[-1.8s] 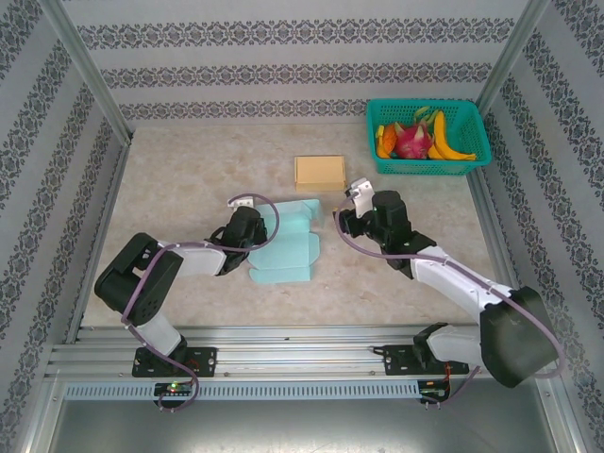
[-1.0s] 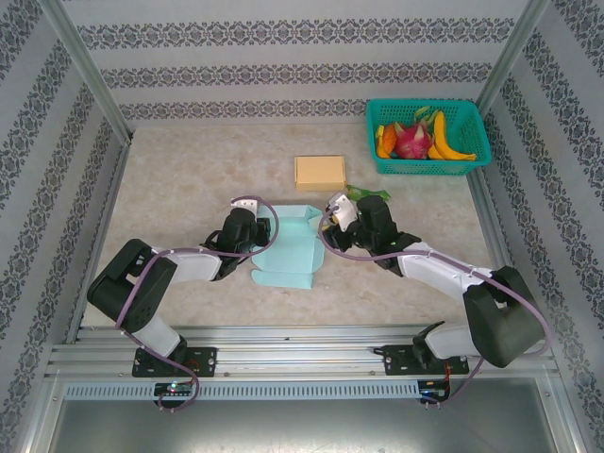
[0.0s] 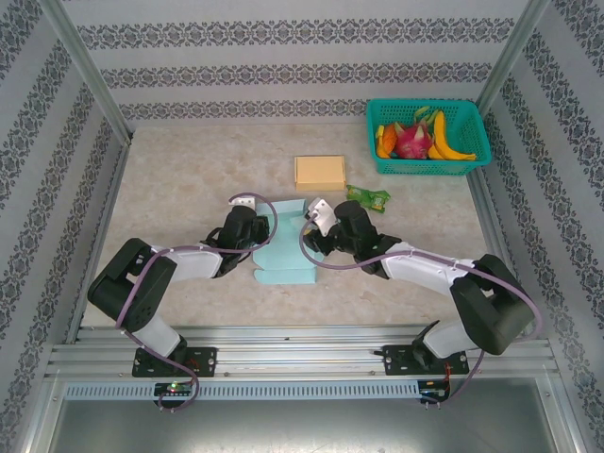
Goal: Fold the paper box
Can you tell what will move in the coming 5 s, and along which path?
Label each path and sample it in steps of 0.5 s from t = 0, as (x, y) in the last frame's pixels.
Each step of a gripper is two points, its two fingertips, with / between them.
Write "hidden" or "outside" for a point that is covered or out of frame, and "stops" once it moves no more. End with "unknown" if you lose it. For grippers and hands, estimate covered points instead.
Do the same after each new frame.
light blue paper box: (283, 243) (289, 240) (294, 237) (300, 231) (300, 233) (296, 235) (293, 233) (289, 232) (290, 231) (283, 229) (259, 239)
robot's left gripper: (262, 220)/(264, 220) (263, 224)/(265, 224) (259, 224)/(261, 223) (262, 221)/(264, 220) (261, 226)/(263, 225) (260, 231)/(262, 230) (262, 228)/(264, 227) (259, 224)/(261, 223) (253, 219)/(255, 219) (265, 193)/(267, 193) (269, 195)/(270, 197)
robot's right gripper: (303, 232)/(312, 223) (303, 218)/(313, 209) (306, 204)/(317, 196) (313, 191)/(322, 187) (311, 199)/(325, 192) (310, 207)/(326, 198) (315, 204)/(326, 198) (314, 208)/(331, 200) (327, 207)/(349, 200) (372, 221)/(399, 217) (378, 223)/(404, 220)

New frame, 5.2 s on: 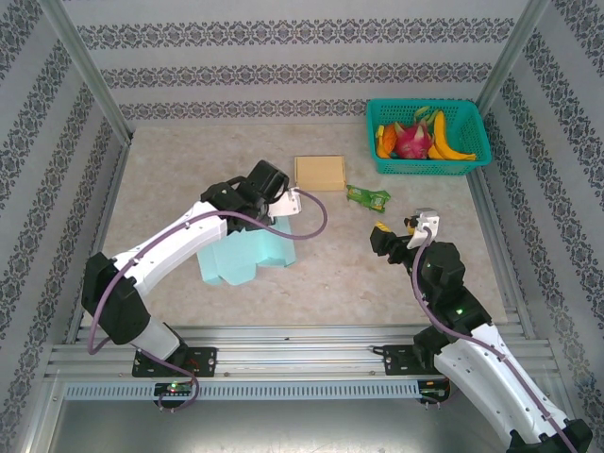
light blue paper box: (247, 246) (262, 236) (276, 234) (277, 234) (277, 234) (277, 234) (286, 233) (300, 230) (314, 225) (313, 232) (312, 233)
robot's left gripper: (263, 203)/(263, 205) (282, 223)/(281, 225) (295, 214)/(285, 228) (308, 192)/(299, 221) (262, 178)/(288, 199) (256, 204)/(275, 213) (274, 211)/(275, 211) (293, 207)/(294, 207) (299, 205)/(300, 205) (300, 206)/(300, 206) (302, 212)/(302, 213)
robot's right gripper: (377, 223)/(404, 220) (379, 223)/(405, 220) (378, 223)/(405, 221) (378, 223)/(405, 221) (366, 227)/(392, 223) (345, 235)/(368, 227) (334, 233)/(354, 221) (345, 190)/(356, 169) (342, 203)/(344, 189) (330, 216)/(330, 202) (328, 214)/(328, 214)

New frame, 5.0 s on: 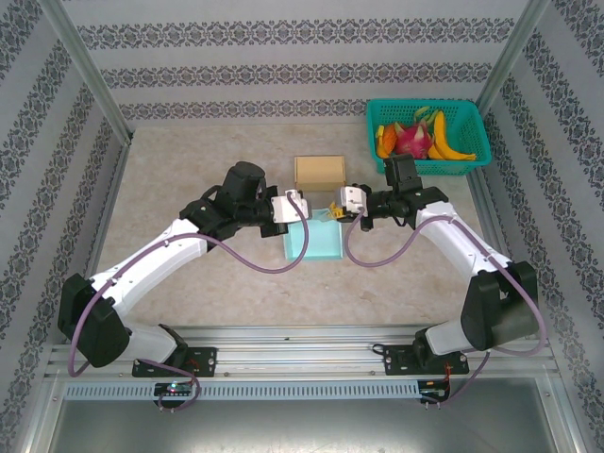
light blue paper box: (312, 233) (311, 226) (308, 225) (305, 225) (303, 226) (302, 234) (303, 240) (304, 243) (303, 244) (301, 245) (299, 247)
robot's left gripper: (302, 212)/(302, 213) (291, 189)/(300, 208) (214, 179)/(244, 168) (251, 195)/(274, 175) (270, 202)/(291, 185) (273, 209)/(292, 195) (276, 228)/(294, 217) (271, 236)/(289, 225) (268, 239)/(287, 228) (262, 242)/(284, 230) (253, 250)/(277, 240)
robot's right gripper: (328, 214)/(328, 214) (329, 207)/(329, 207) (325, 207)/(325, 207) (324, 209)/(324, 209) (323, 209)/(323, 209) (322, 217)/(322, 217) (335, 237)/(334, 225) (347, 233)/(349, 215) (329, 211)/(346, 205) (319, 242)/(337, 237) (316, 241)/(334, 238)

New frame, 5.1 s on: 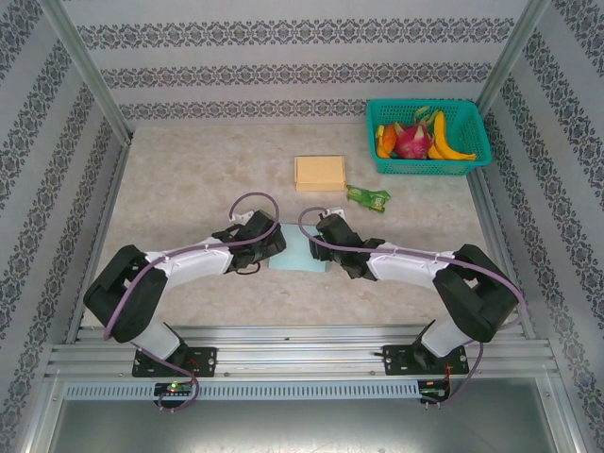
robot's left gripper: (252, 250)/(276, 241) (252, 260)/(279, 247) (261, 254)/(288, 237) (259, 262)/(286, 244) stops
robot's right gripper: (317, 242)/(335, 238) (312, 241)/(330, 239) (310, 242)/(327, 240) (308, 243)/(325, 241) (307, 243)/(324, 241) (307, 243)/(324, 241) (310, 245)/(327, 243) (310, 249)/(326, 246) (311, 264)/(325, 262) (308, 267)/(321, 266) (308, 269)/(319, 267)

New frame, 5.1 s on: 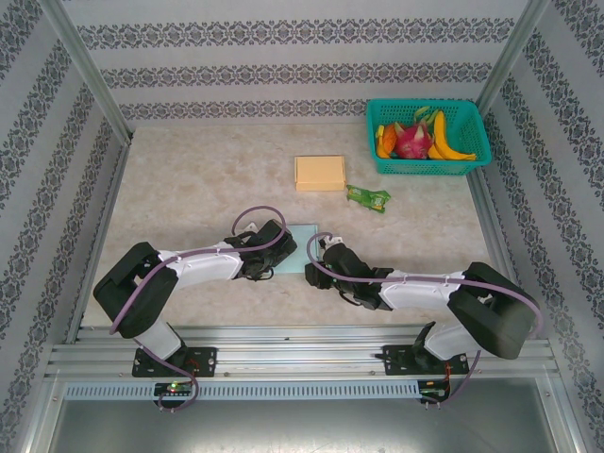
light blue paper box: (293, 249) (293, 249) (292, 247) (288, 241) (286, 234) (285, 238) (282, 242) (280, 243) (280, 245) (282, 246) (287, 248)
robot's left gripper: (262, 266)/(286, 246) (262, 266)/(286, 246) (261, 265)/(285, 246) (261, 263)/(284, 243) (261, 259)/(284, 241) (259, 262)/(286, 246) (247, 234)/(278, 221) (258, 216)/(283, 208) (273, 220)/(294, 214) (283, 221)/(303, 216) (286, 221)/(308, 217)
robot's right gripper: (308, 269)/(319, 267) (309, 268)/(319, 267) (308, 265)/(317, 262) (304, 257)/(316, 253) (300, 250)/(314, 246) (307, 250)/(320, 247) (319, 249)/(319, 249) (315, 248)/(315, 248) (313, 244)/(313, 244) stops

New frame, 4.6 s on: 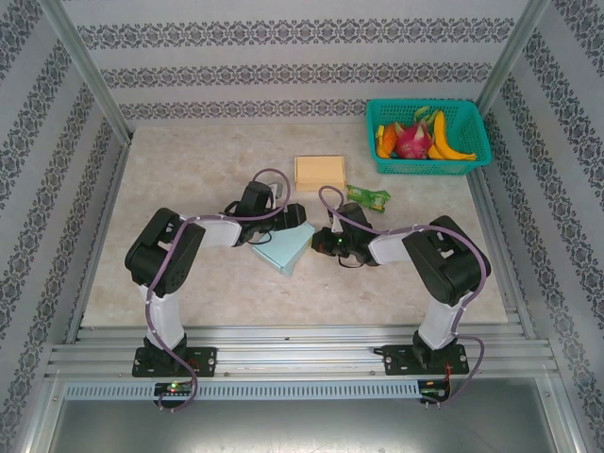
light blue paper box: (283, 246) (288, 248) (291, 248) (293, 248) stops
robot's left gripper: (286, 220)/(306, 216) (286, 222)/(308, 218) (284, 228)/(308, 220) (265, 246)/(290, 238) (267, 252)/(292, 245) (268, 253)/(294, 246) (270, 254)/(296, 248) (273, 257)/(299, 253) stops
robot's right gripper: (311, 243)/(311, 243) (314, 242)/(314, 242) (324, 248)/(324, 248) (321, 270)/(321, 270) (311, 281)/(311, 281) stops

